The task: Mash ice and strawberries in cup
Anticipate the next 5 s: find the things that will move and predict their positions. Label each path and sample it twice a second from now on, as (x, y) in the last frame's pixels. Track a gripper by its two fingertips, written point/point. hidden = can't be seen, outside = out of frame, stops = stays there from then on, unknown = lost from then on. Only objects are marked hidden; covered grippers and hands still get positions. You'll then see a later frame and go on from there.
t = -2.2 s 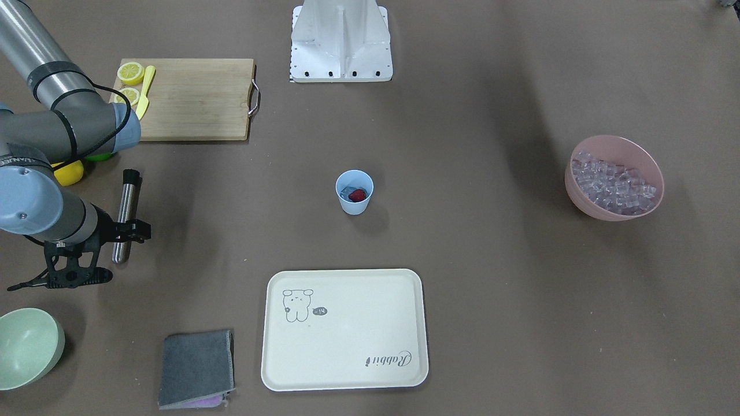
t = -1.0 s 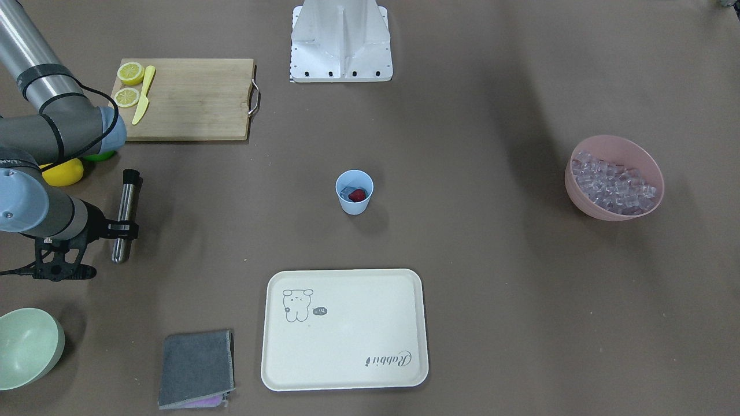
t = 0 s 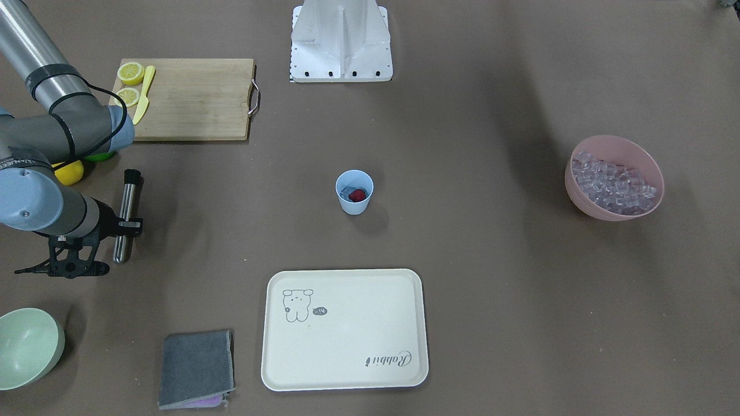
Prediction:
steel muddler with black tip: (126, 215) (138, 217) (151, 219) (175, 214) (243, 184) (301, 160) (331, 153) (346, 157) (349, 168) (354, 177) (365, 162)
robot's right gripper: (137, 232)/(117, 233) (135, 232)/(122, 232) (156, 239)/(142, 242) (182, 228)/(167, 233) (248, 186)/(234, 195) (321, 155)/(309, 166) (350, 144)/(340, 156) (370, 137)/(360, 150) (370, 156)/(360, 169) (362, 174)/(353, 185) (373, 164)/(365, 177)

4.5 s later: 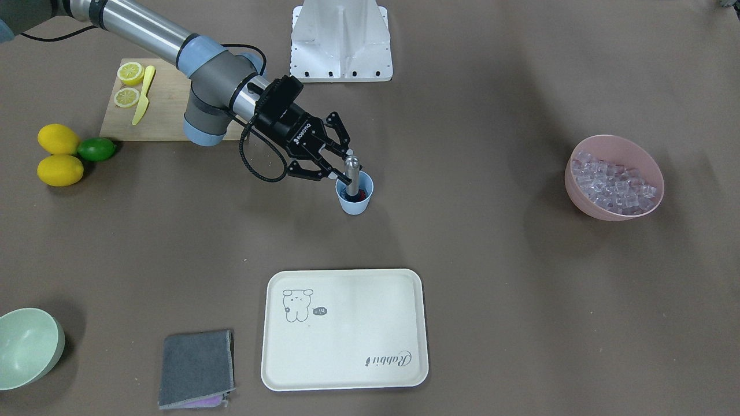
steel muddler with black tip: (353, 178) (364, 163) (371, 153) (369, 153) (368, 153) (350, 151) (289, 147) (227, 143) (182, 151) (155, 172) (136, 190)
robot's left gripper: outside outside outside outside outside outside outside outside outside/(732, 101) stops
robot's right gripper: (362, 173)/(353, 185) (371, 166)/(363, 178) (381, 147)/(371, 160) (365, 177)/(356, 189) (376, 171)/(366, 182) (374, 141)/(361, 152) (326, 134)/(311, 143) (250, 141)/(235, 148) (175, 161)/(160, 164) (143, 174)/(128, 175) (144, 207)/(130, 207)

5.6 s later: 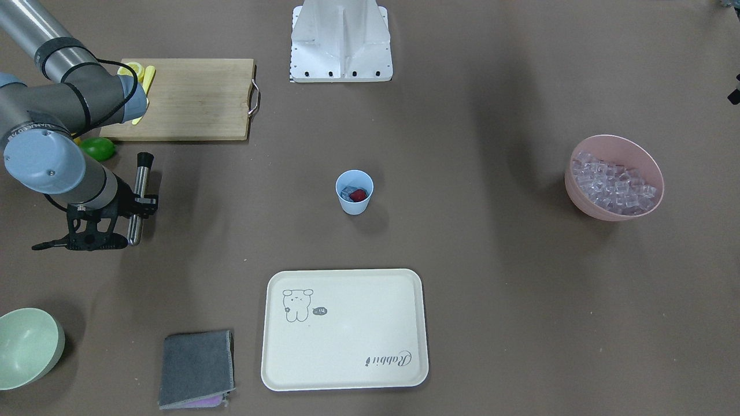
robot's right gripper: (148, 214)/(134, 214) (150, 220)/(136, 220) (156, 221)/(132, 221) (168, 221)/(123, 223) (139, 231)/(90, 234) (8, 216)/outside outside outside outside outside outside

